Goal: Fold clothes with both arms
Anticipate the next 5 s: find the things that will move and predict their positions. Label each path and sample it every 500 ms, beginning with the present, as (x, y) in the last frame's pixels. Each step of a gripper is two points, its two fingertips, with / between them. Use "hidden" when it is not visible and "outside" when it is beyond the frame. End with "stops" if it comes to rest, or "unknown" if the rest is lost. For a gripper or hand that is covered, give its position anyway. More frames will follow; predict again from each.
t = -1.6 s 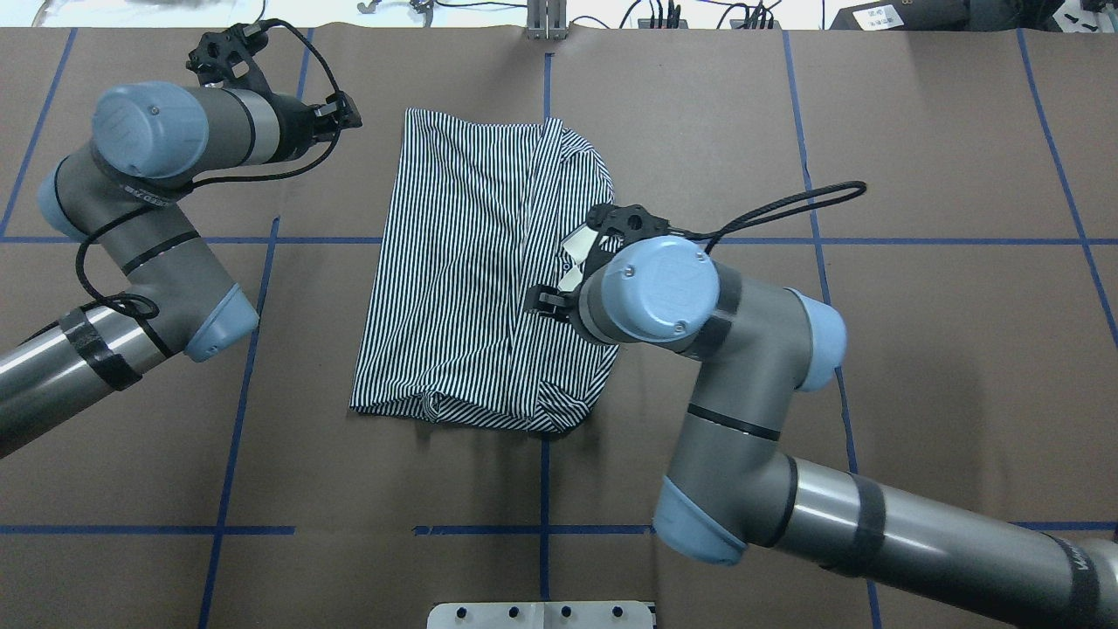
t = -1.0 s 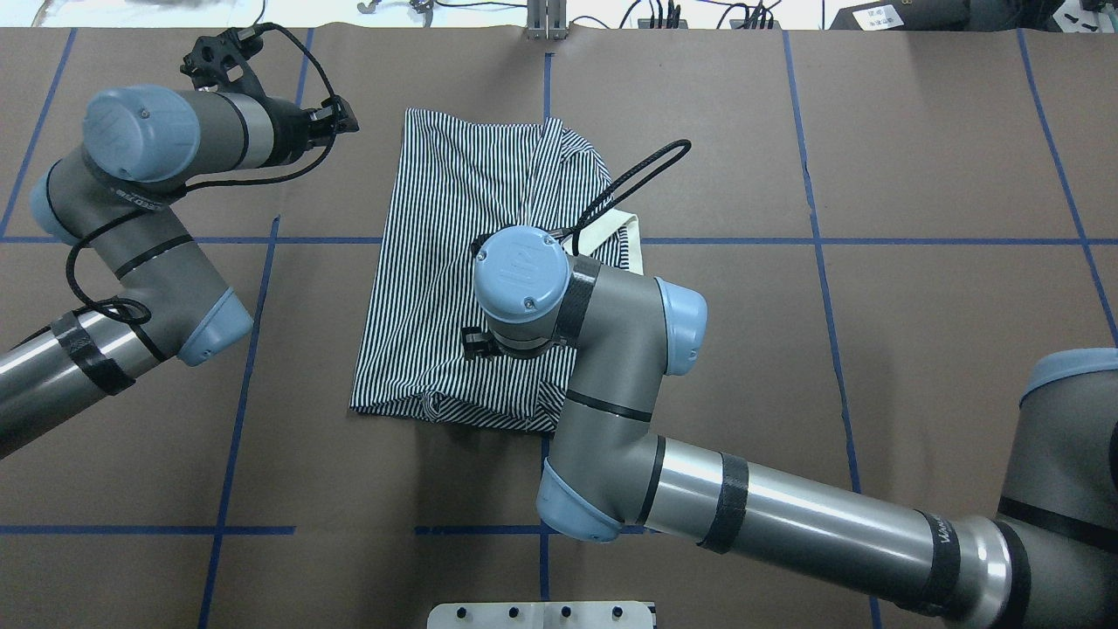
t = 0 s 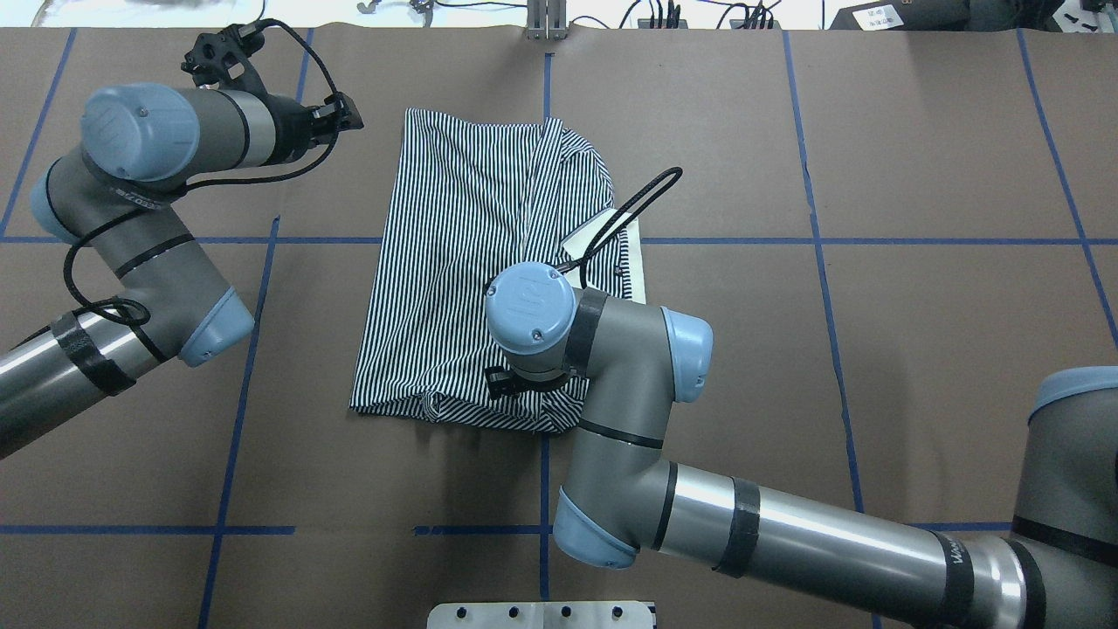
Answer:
robot's left gripper: (334, 134)/(360, 120) (336, 132)/(363, 117) (335, 132)/(362, 117) (332, 134)/(359, 119) (310, 146)/(336, 132) stops
robot's right gripper: (518, 391)/(579, 373) (586, 394)/(644, 371) (652, 381)/(710, 353) (654, 379)/(714, 351) (551, 342)/(612, 320) (533, 332)/(592, 310) (549, 326)/(606, 302) (605, 306)/(660, 279) (646, 288)/(701, 261) (578, 325)/(644, 325) (575, 390)/(628, 414)

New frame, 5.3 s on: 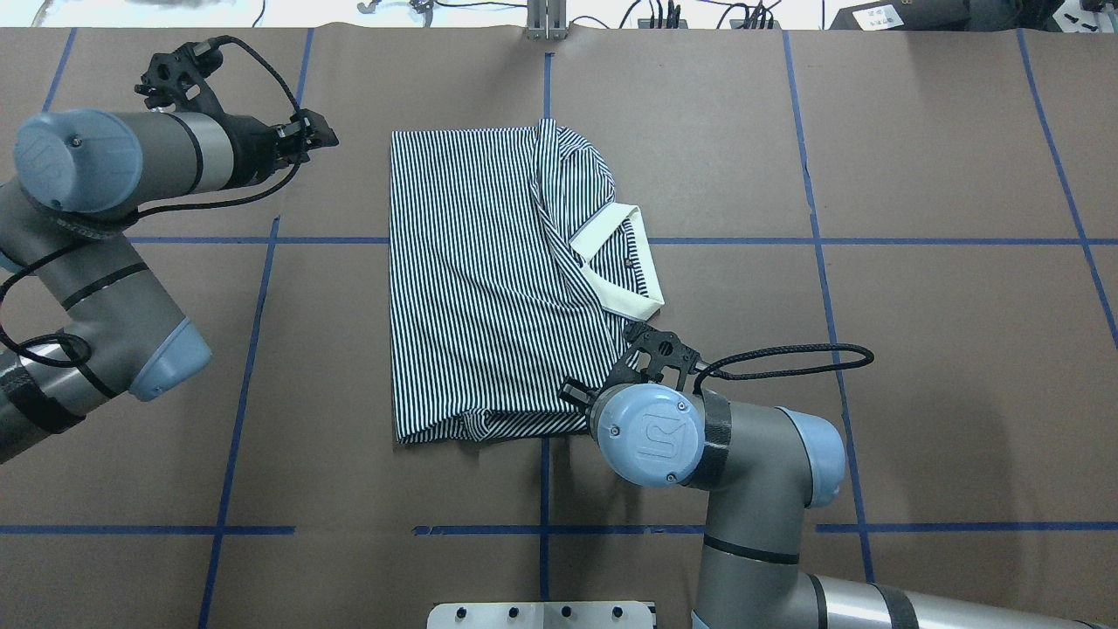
striped polo shirt: (512, 285) (512, 285) (512, 285) (512, 285) (515, 291) (515, 292) (517, 293) (518, 294) (521, 298) (527, 307) (531, 307)
robot's left gripper: (308, 153)/(335, 137) (309, 152)/(336, 136) (309, 152)/(336, 136) (325, 152)/(351, 134) (393, 303)/(420, 280) (399, 424)/(429, 400) (401, 451)/(431, 428) (402, 457)/(431, 436) (406, 457)/(430, 439) (423, 447)/(423, 446) (418, 425)/(418, 425)
robot's right gripper: (582, 397)/(629, 422) (591, 394)/(633, 419) (605, 404)/(617, 410) (606, 400)/(609, 402) (613, 403)/(616, 405) (617, 405)/(619, 406) (618, 406)/(620, 408) (619, 408)/(622, 410) (619, 410)/(622, 411) (619, 410)/(622, 411) (640, 422)/(643, 424)

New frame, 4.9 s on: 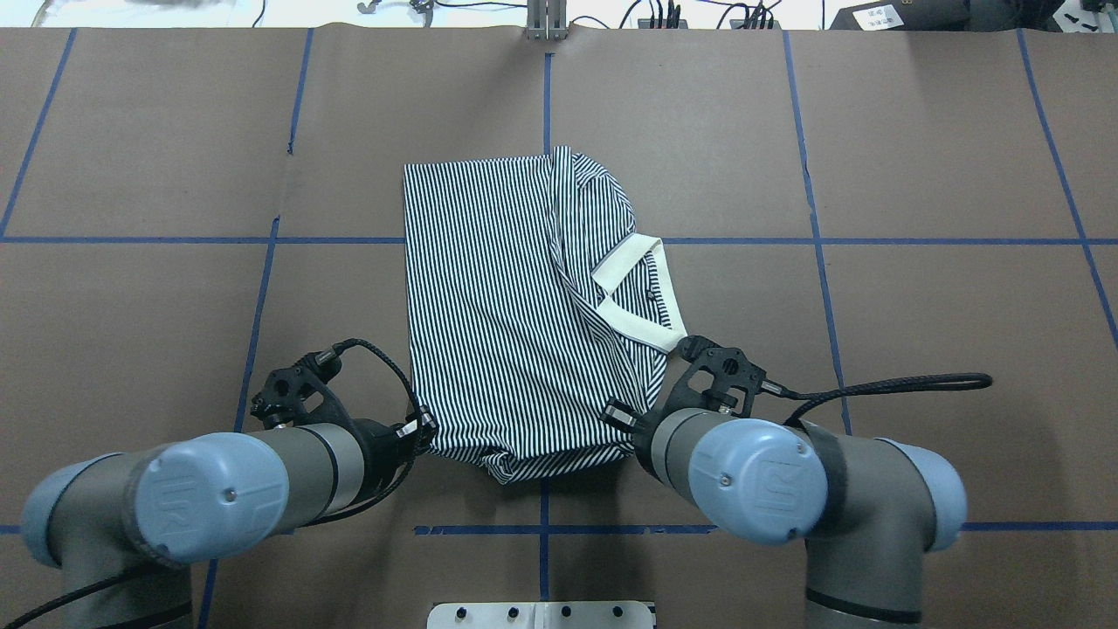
striped polo shirt: (531, 313) (530, 293) (530, 274) (529, 255) (529, 245) stops
robot's left gripper: (424, 439)/(425, 439) (404, 328)/(404, 327) (403, 252)/(404, 251) (401, 205)/(401, 205) (371, 149)/(387, 141) (361, 140)/(400, 120) (299, 129)/(337, 119) (93, 76)/(136, 81) outside outside outside
robot's right gripper: (633, 424)/(636, 426) (635, 346)/(638, 347) (620, 248)/(623, 249) (605, 196)/(607, 198) (592, 140)/(619, 150) (613, 106)/(670, 124) (735, 70)/(795, 83) (881, 48)/(941, 54) (978, 83)/(1036, 80) (1071, 115)/outside (1113, 136)/outside

